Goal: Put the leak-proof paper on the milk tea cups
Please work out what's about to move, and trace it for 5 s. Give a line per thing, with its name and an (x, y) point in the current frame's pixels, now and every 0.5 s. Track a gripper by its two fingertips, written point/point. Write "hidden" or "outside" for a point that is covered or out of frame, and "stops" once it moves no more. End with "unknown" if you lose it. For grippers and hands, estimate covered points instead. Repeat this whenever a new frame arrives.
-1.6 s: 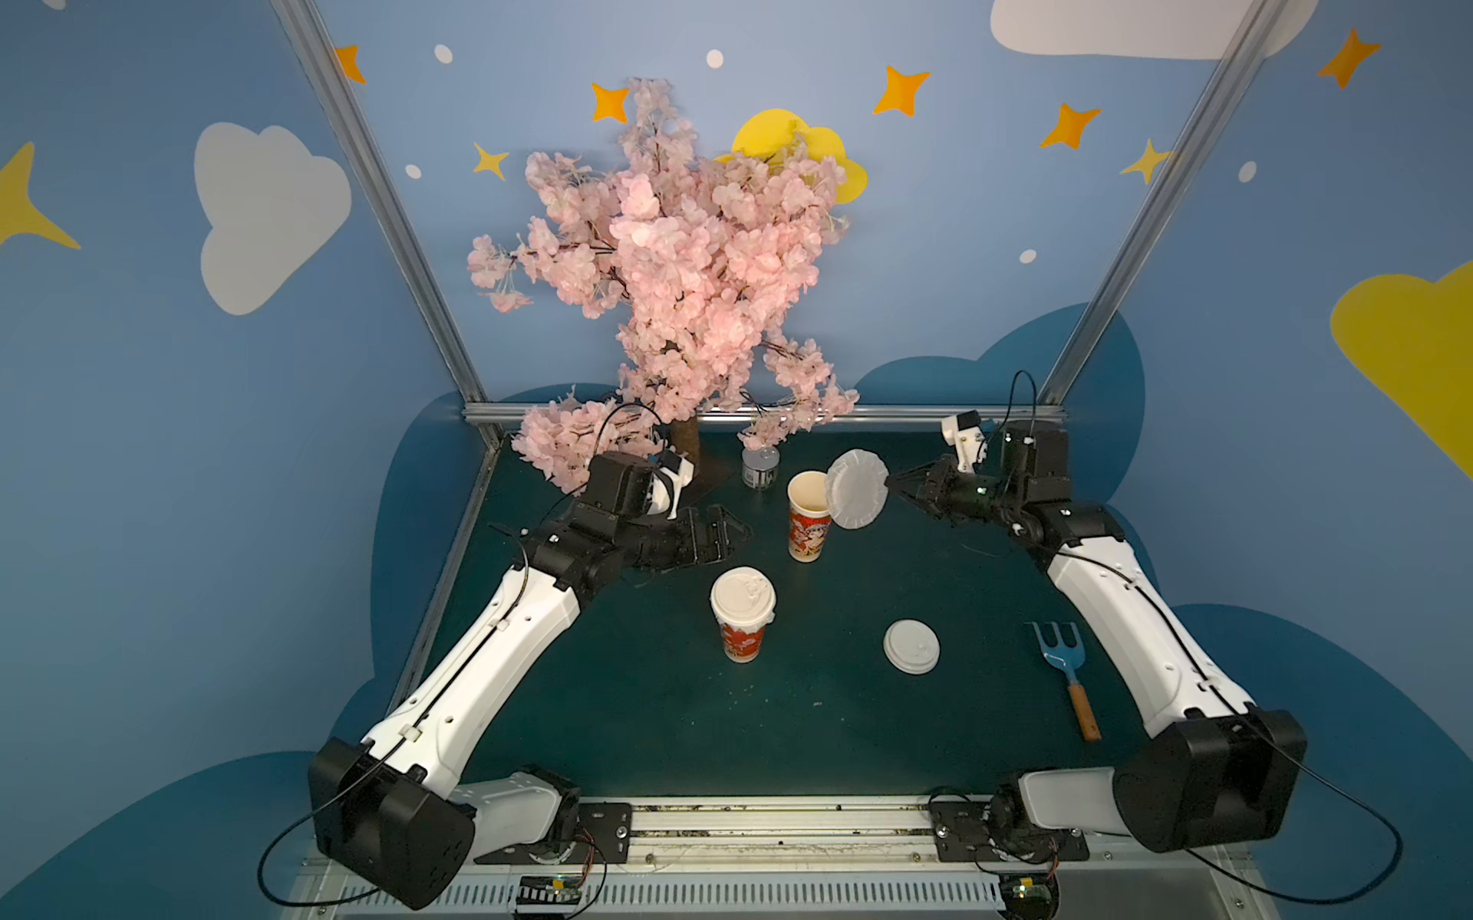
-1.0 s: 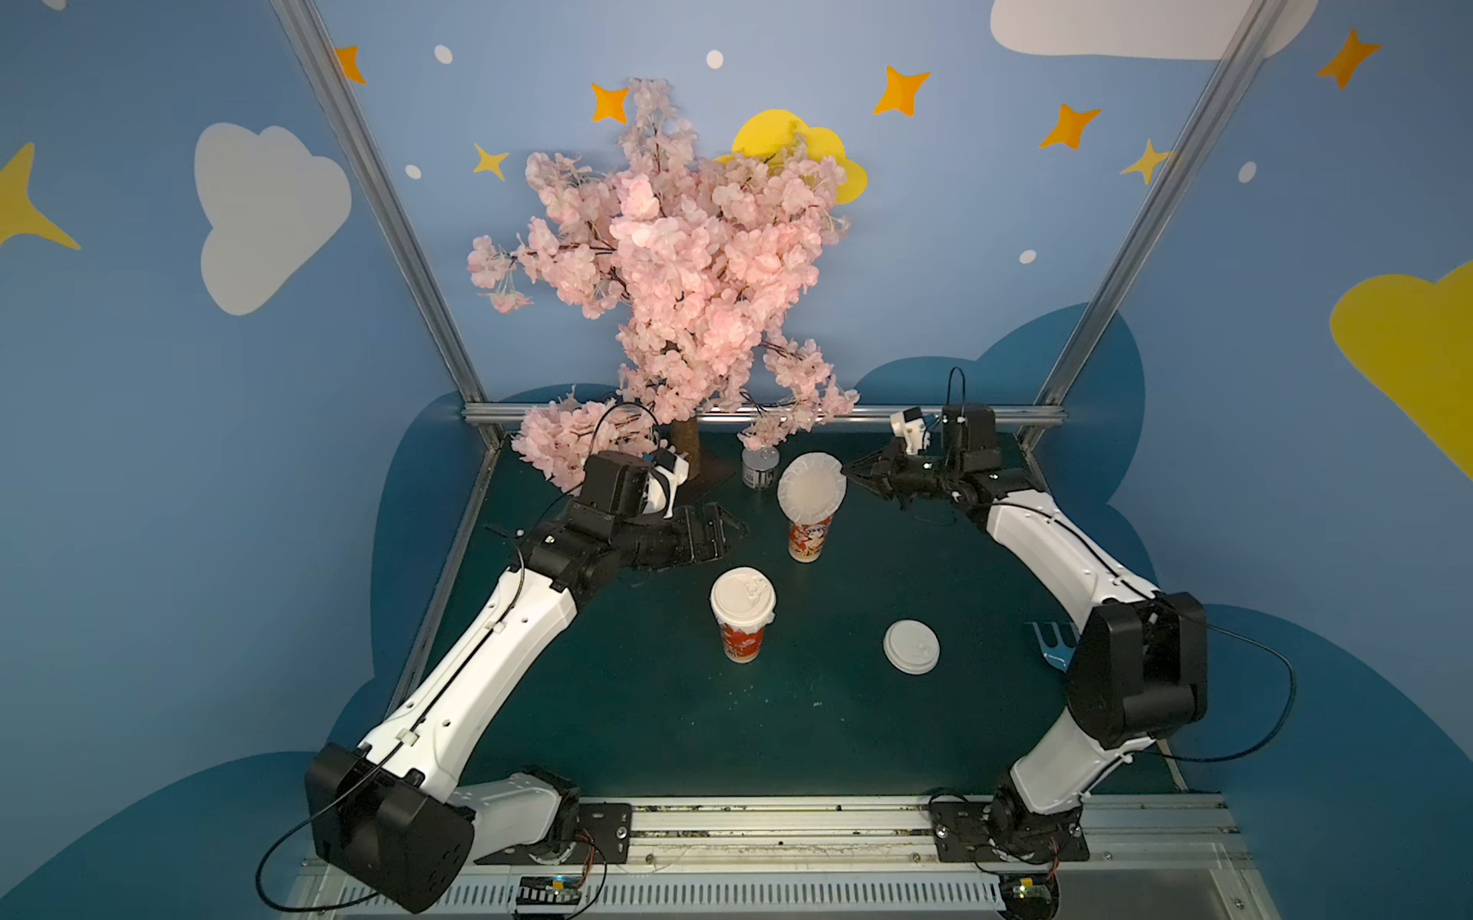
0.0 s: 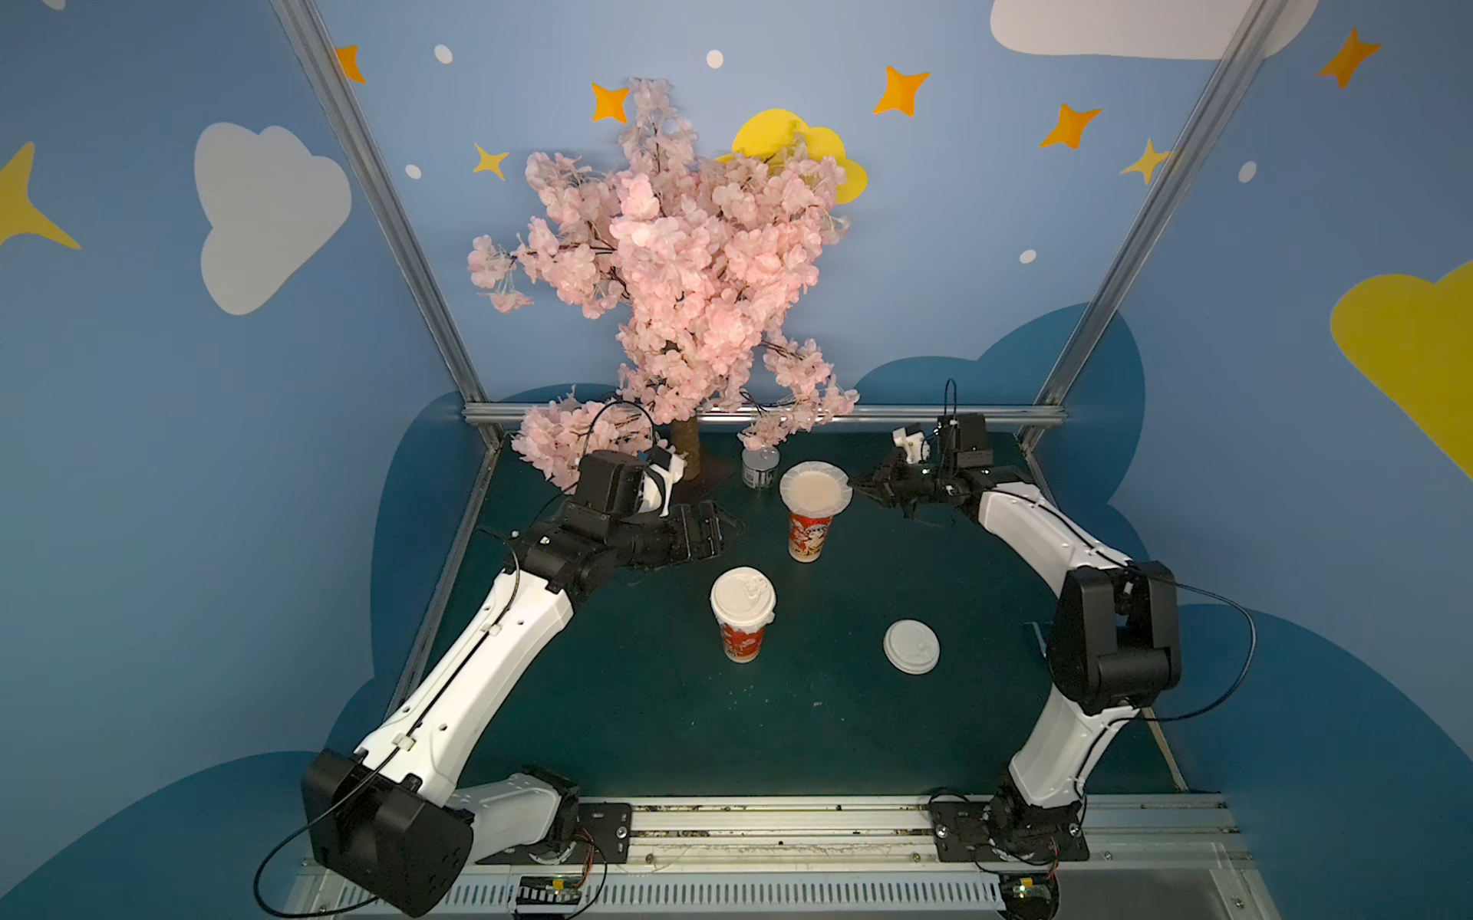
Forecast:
white plastic cup lid: (911, 646) (911, 646) (911, 646) (911, 646) (911, 646) (911, 646) (913, 644) (894, 602) (870, 550) (843, 507) (823, 483)
left gripper: (727, 547)/(734, 524) (733, 542)/(739, 520) (738, 537)/(745, 516) (743, 529)/(750, 508) (746, 531)/(753, 511) (746, 531)/(753, 511) (742, 531)/(749, 511) (743, 522)/(750, 501) (745, 511)/(752, 490) (749, 497)/(754, 478) (758, 483)/(760, 467)
right gripper: (849, 481)/(849, 485) (867, 527)/(871, 522) (885, 573)/(892, 560) (895, 642)/(909, 623) (893, 658)/(928, 660) (891, 651)/(934, 660) (893, 647)/(934, 658) (875, 608)/(916, 615) (852, 560)/(893, 562) (827, 518)/(868, 516) (803, 494)/(847, 488)

